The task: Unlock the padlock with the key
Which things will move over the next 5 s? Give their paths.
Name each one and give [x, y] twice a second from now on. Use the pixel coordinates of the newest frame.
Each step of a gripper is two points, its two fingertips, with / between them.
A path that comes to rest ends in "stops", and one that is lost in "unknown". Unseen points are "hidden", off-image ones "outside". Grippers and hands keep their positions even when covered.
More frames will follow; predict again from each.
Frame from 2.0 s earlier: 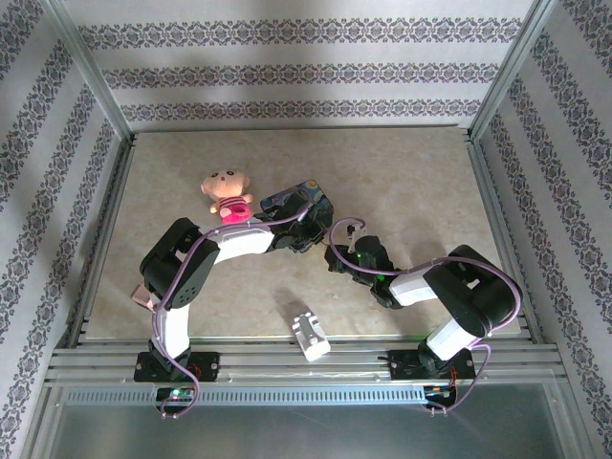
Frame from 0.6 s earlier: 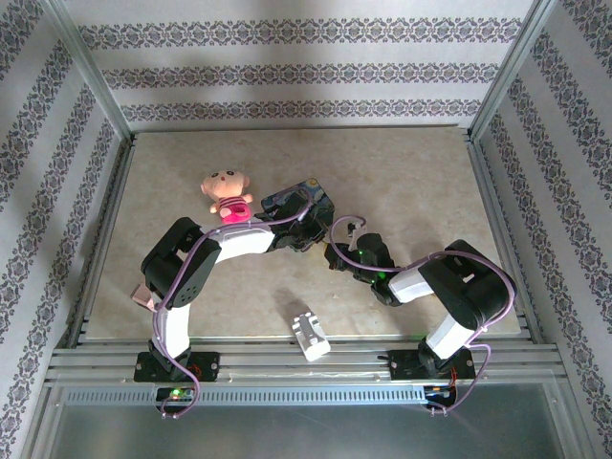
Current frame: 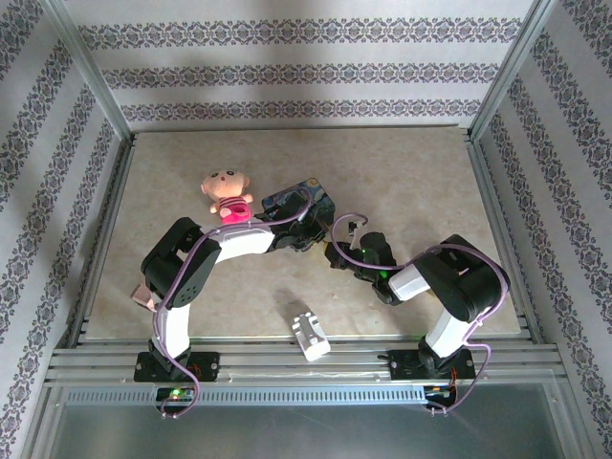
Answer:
robot's left gripper: [318, 239]/[324, 233] [319, 239]/[325, 233] [319, 238]/[325, 233] [320, 238]/[326, 232] [321, 237]/[326, 231] [321, 238]/[327, 232] [323, 238]/[328, 233] [323, 238]/[328, 232] [323, 238]/[328, 232] [323, 238]/[329, 233] [325, 240]/[336, 228]
robot's right gripper: [325, 246]/[325, 246] [324, 244]/[324, 244] [324, 243]/[324, 243] [325, 242]/[325, 242] [326, 241]/[326, 241] [325, 239]/[328, 240] [329, 236]/[338, 238] [336, 240]/[341, 241] [330, 245]/[335, 246] [329, 244]/[329, 244] [328, 240]/[328, 240]

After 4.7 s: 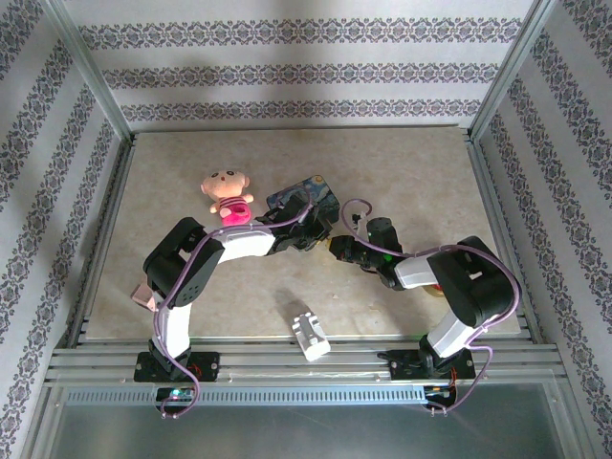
small brass padlock: [318, 236] [320, 235] [320, 232] [319, 229] [318, 227] [318, 226] [318, 225] [318, 224] [319, 225] [319, 226] hidden
robot's left gripper: [323, 237]/[329, 232] [325, 243]/[342, 225] [314, 246]/[334, 229] [312, 231]/[327, 221] [312, 228]/[324, 220] [315, 225]/[316, 225] [315, 227]/[315, 227] [315, 229]/[315, 229] [303, 229]/[317, 222] [307, 233]/[325, 225] [310, 233]/[324, 227]
robot's right gripper: [328, 243]/[328, 243] [327, 240]/[327, 240] [327, 239]/[327, 239] [326, 237]/[326, 237] [325, 235]/[325, 235] [323, 235]/[323, 235] [323, 233]/[326, 234] [324, 230]/[327, 232] [331, 233]/[336, 235] [346, 231]/[354, 234] [351, 230]/[361, 233]

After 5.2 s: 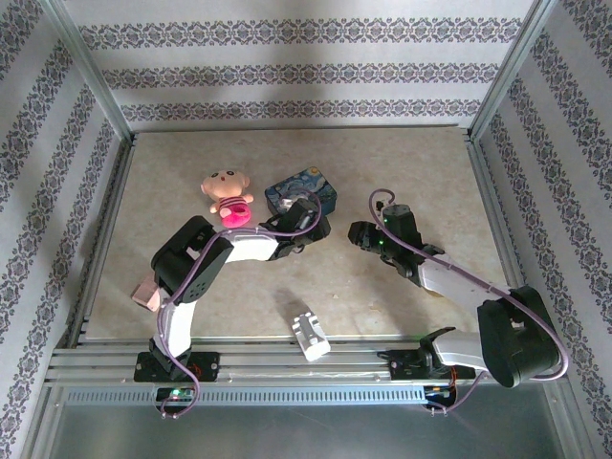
robot's left gripper: [311, 230]/[324, 226] [313, 224]/[318, 223] [317, 225]/[319, 224] [320, 234]/[322, 233] [321, 237]/[323, 236] [320, 237]/[322, 236] [320, 238]/[322, 237] [318, 236]/[320, 235] [319, 236]/[320, 235] [319, 236]/[320, 235] [319, 241]/[327, 234]
robot's right gripper: [352, 229]/[362, 232] [354, 229]/[364, 232] [352, 236]/[361, 238] [339, 252]/[346, 252] [329, 251]/[337, 249] [323, 249]/[331, 247] [324, 248]/[331, 246] [323, 245]/[328, 243] [324, 244]/[324, 244] stops

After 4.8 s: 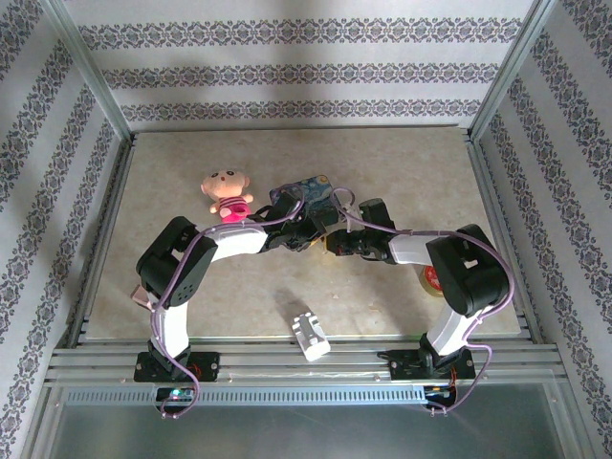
robot's left gripper: [319, 238]/[324, 234] [313, 244]/[331, 228] [300, 230]/[324, 213] [271, 221]/[300, 209] [263, 215]/[294, 208] [258, 217]/[289, 209] [258, 217]/[289, 209] [259, 217]/[289, 209] [259, 217]/[289, 209] stops
robot's right gripper: [325, 243]/[325, 243] [328, 241]/[328, 241] [330, 236]/[337, 238] [321, 236]/[336, 236] [321, 239]/[342, 239] [321, 240]/[342, 240] [314, 238]/[336, 237] [313, 238]/[335, 235] [320, 238]/[333, 236] stops

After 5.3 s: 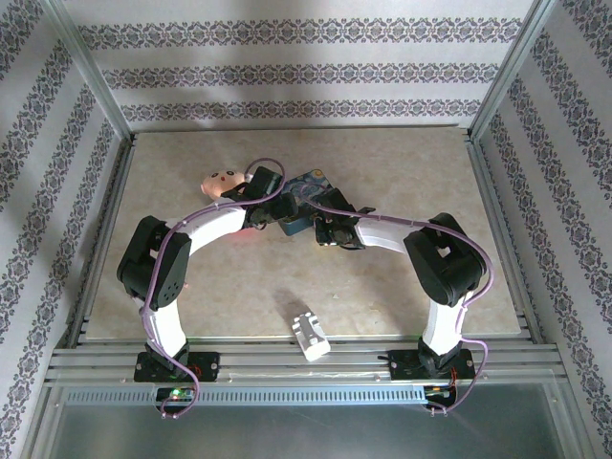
small brass padlock: [323, 231] [324, 228] [325, 224] [325, 221] [325, 219] [325, 217] [325, 216] [325, 215] [326, 214] [334, 212] [342, 212]
robot's right gripper: [322, 235]/[328, 235] [322, 234]/[327, 235] [321, 232]/[327, 234] [321, 230]/[325, 232] [320, 229]/[324, 231] [320, 228]/[324, 231] [319, 226]/[323, 229] [319, 224]/[323, 227] [320, 221]/[323, 225] [326, 218]/[330, 221] [339, 219]/[342, 222]

